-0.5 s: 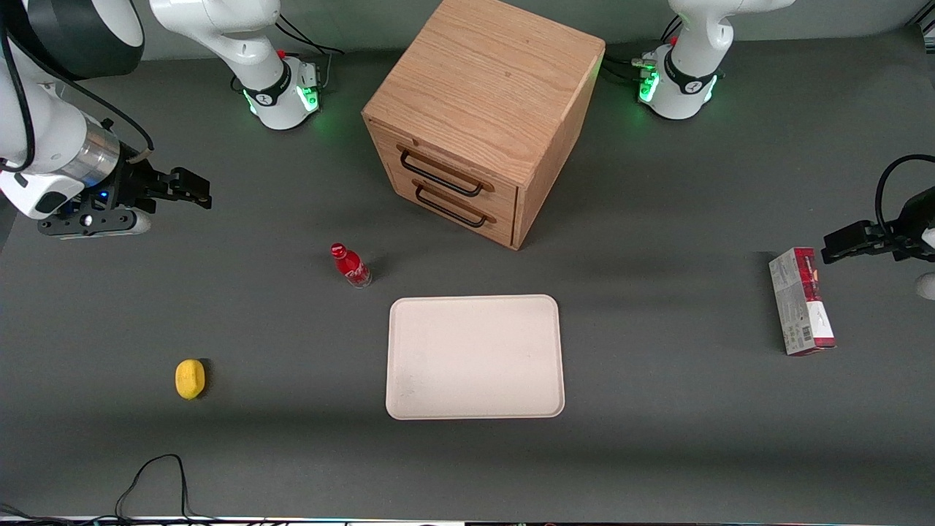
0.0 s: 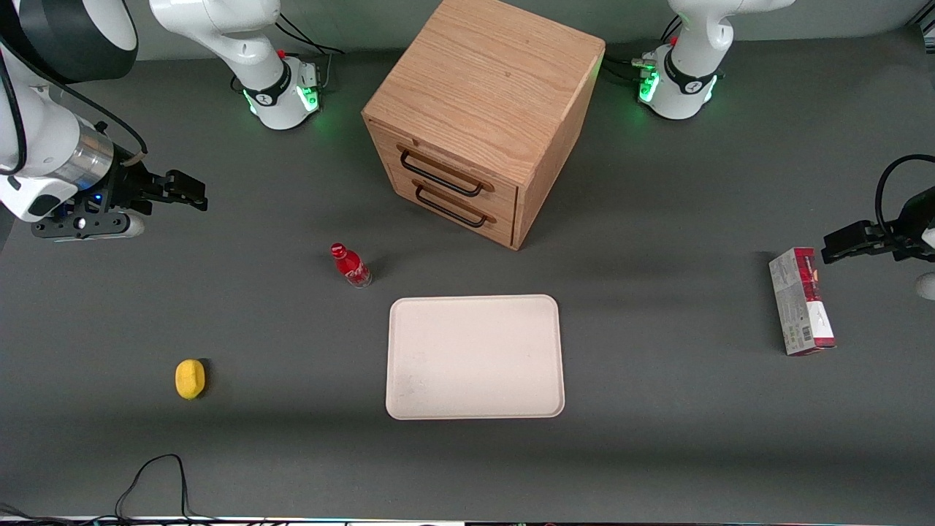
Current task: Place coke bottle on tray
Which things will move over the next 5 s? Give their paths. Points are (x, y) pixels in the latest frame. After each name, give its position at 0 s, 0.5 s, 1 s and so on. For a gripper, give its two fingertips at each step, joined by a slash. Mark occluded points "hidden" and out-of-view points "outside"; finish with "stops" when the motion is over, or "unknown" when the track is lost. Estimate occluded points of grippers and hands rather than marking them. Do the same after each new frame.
red coke bottle: (349, 264) (349, 264) (349, 264) (349, 264) (349, 264) (349, 264) (349, 264) (349, 264) (345, 266) (297, 255) (304, 290)
gripper: (153, 209)/(204, 206) (157, 211)/(208, 207) (241, 219)/(293, 218) (273, 220)/(326, 220) (308, 247)/(353, 248) (319, 252)/(360, 251) (320, 250)/(358, 249) (333, 251)/(347, 250) (328, 251)/(342, 251) (269, 232)/(286, 232) (278, 272)/(295, 274)

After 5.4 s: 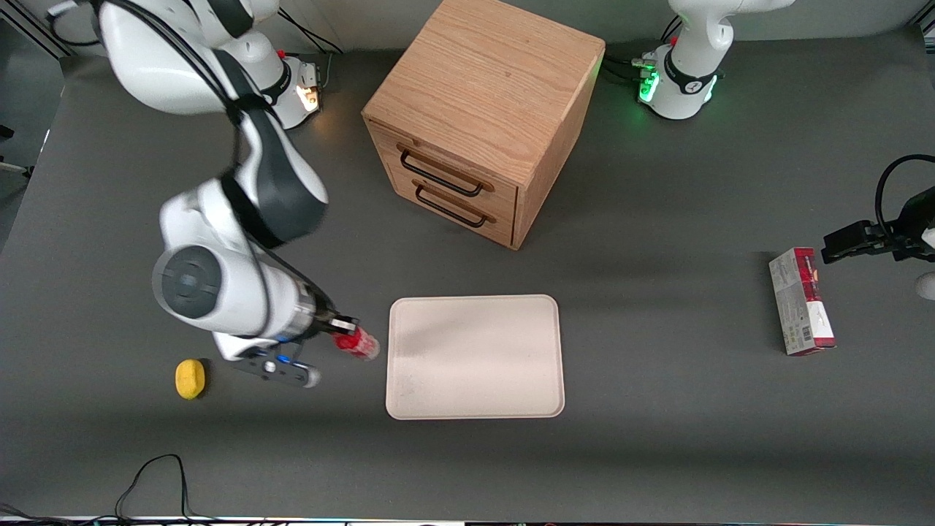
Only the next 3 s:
red coke bottle: (354, 340) (397, 377) (400, 380) stops
gripper: (335, 323)/(350, 328) (382, 355)/(396, 360) (385, 360)/(399, 366) (371, 356)/(412, 372) (363, 346)/(405, 361) (270, 296)/(319, 302) (191, 222)/(242, 218)

